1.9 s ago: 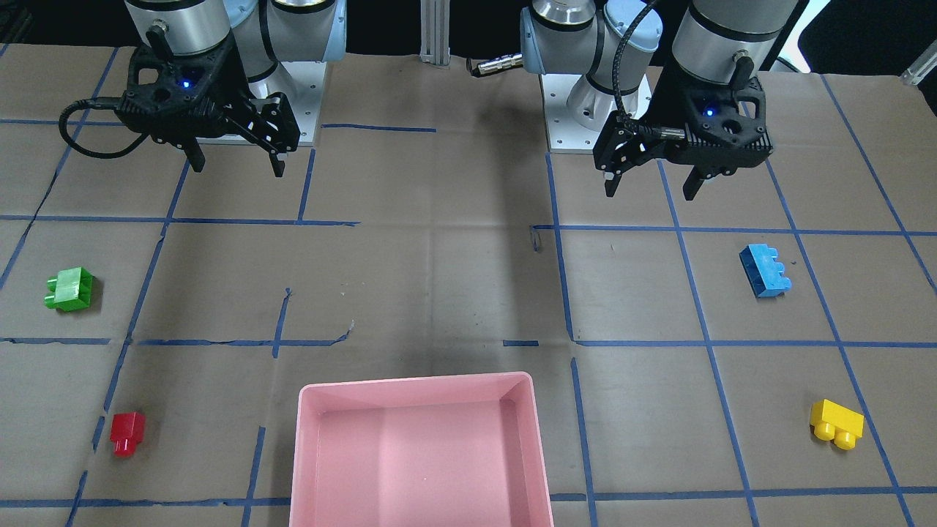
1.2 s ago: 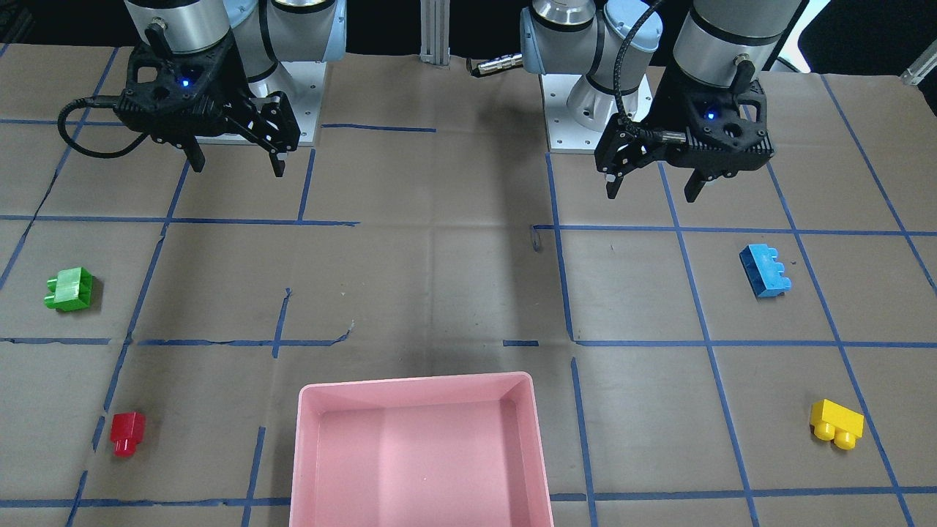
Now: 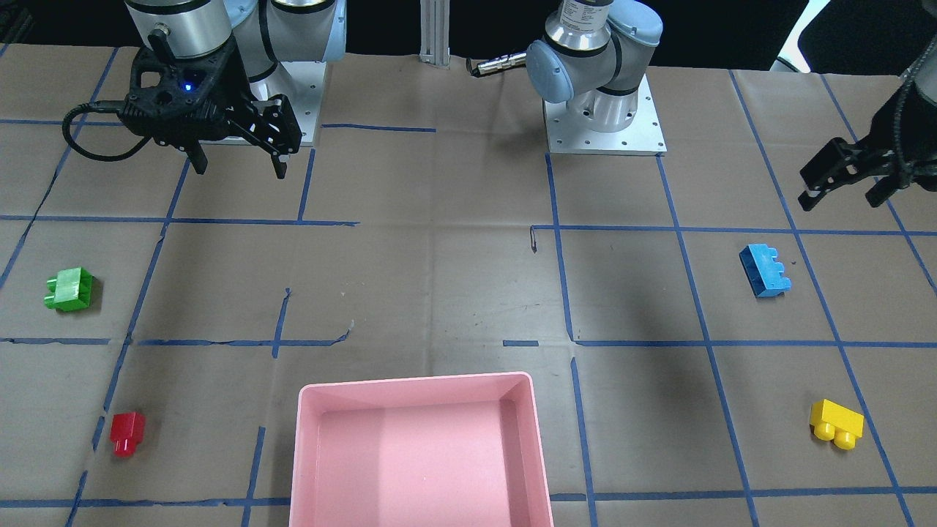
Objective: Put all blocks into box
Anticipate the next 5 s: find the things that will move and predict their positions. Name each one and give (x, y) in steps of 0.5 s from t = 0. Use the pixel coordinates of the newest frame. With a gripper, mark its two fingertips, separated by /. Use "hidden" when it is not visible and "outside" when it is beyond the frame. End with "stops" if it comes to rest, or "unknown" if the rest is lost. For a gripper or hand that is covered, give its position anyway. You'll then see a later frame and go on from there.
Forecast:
green block: (69, 288) (69, 288) (69, 288) (69, 288) (69, 288) (69, 288) (69, 288) (68, 288) (66, 288) (67, 290) (135, 328)
blue block: (766, 269) (766, 269) (766, 269) (766, 269) (766, 269) (767, 269) (768, 269) (793, 274) (825, 279) (850, 286) (713, 353)
robot's left gripper: (862, 205)/(800, 208) (898, 202)/(843, 202) (863, 240)/(814, 238) (815, 264)/(770, 263) (798, 272)/(756, 270) (787, 277)/(748, 275) (783, 279)/(750, 277) (803, 277)/(773, 276) (870, 262)/(835, 260) (866, 304)/(825, 303) (759, 393)/(710, 396)
robot's right gripper: (281, 175)/(209, 171) (269, 178)/(195, 175) (174, 185)/(97, 185) (51, 193)/outside (44, 257)/outside (66, 279)/(3, 285) (82, 287)/(24, 293) (98, 295)/(42, 301) (91, 298)/(53, 303) (86, 293)/(49, 298) (64, 270)/(25, 278)

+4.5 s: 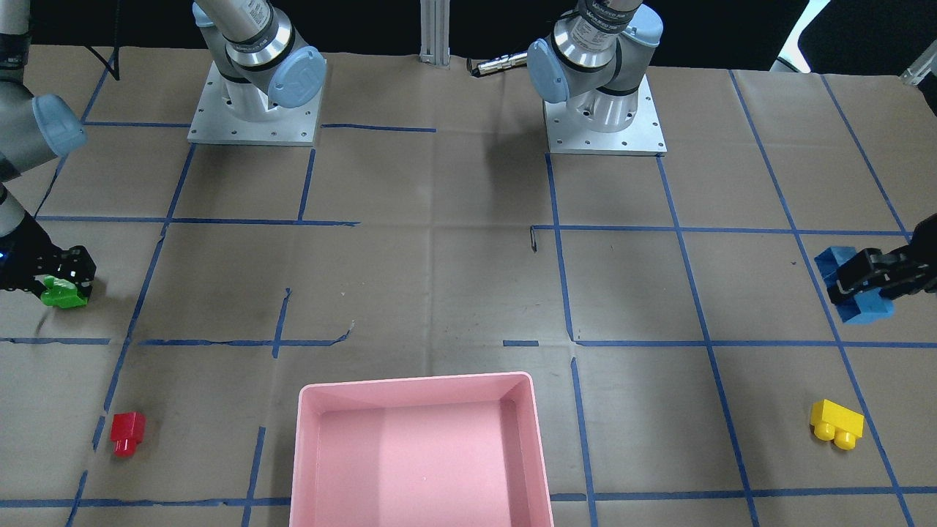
green block: (64, 288) (132, 327) (200, 365) (266, 400) (323, 426) (380, 452) (410, 465) stops
blue block: (855, 284) (718, 350) (580, 417) (476, 468) (475, 474) (475, 479) stops
robot's left gripper: (868, 301)/(828, 300) (765, 390)/(716, 393) (572, 451)/(523, 457) (505, 475)/(460, 482) (565, 474)/(495, 487) (740, 430)/(666, 438) (898, 390)/(829, 387) outside/(877, 373) outside/(922, 360) outside/(935, 382) (927, 366)/(917, 418)
robot's right gripper: (87, 294)/(49, 299) (63, 270)/(24, 277) (157, 314)/(118, 339) (316, 398)/(284, 439) (399, 426)/(371, 471) (383, 409)/(338, 473) (207, 377)/(142, 423) (140, 378)/(73, 395) (151, 410)/(95, 419) (154, 424)/(103, 432) (145, 431)/(111, 436)

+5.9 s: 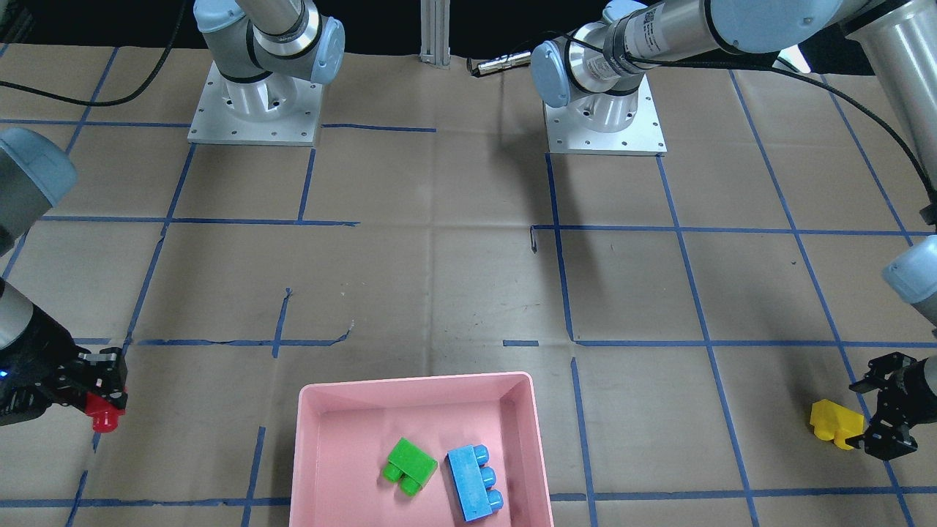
red block: (103, 410) (228, 430) (354, 450) (414, 425) (439, 413) stops
yellow block: (836, 423) (836, 422) (836, 422) (836, 422) (850, 420) (875, 418) (821, 421) (681, 428) (580, 442) (535, 466) (490, 489)
robot's left gripper: (855, 391)/(852, 441) (840, 389)/(837, 438) (835, 393)/(832, 441) (834, 399)/(832, 442) (838, 409)/(837, 440) (874, 405)/(870, 437) (873, 399)/(847, 421) (718, 405)/(676, 414) (571, 433)/(527, 433) (516, 462)/(475, 461) (501, 485)/(450, 484)
robot's right gripper: (126, 407)/(100, 412) (258, 412)/(234, 422) (376, 442)/(353, 450) (403, 429)/(355, 442) (378, 382)/(320, 389) (283, 323)/(216, 321) (274, 229)/(197, 227) (314, 196)/(234, 192) (308, 194)/(229, 190) (295, 187)/(215, 181) (293, 185)/(214, 179)

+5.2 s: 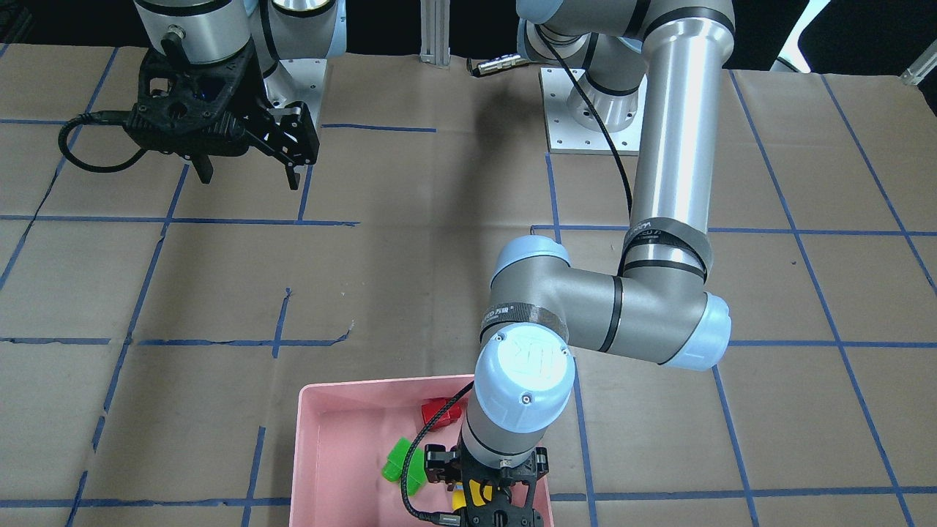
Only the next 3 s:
yellow block: (474, 498) (456, 514) (442, 526) stops
robot's left gripper: (508, 484)/(445, 482) (538, 406)/(467, 404) (613, 315)/(544, 309) (671, 231)/(602, 224) (654, 199)/(585, 192) (649, 193)/(579, 187) (661, 197)/(591, 192)

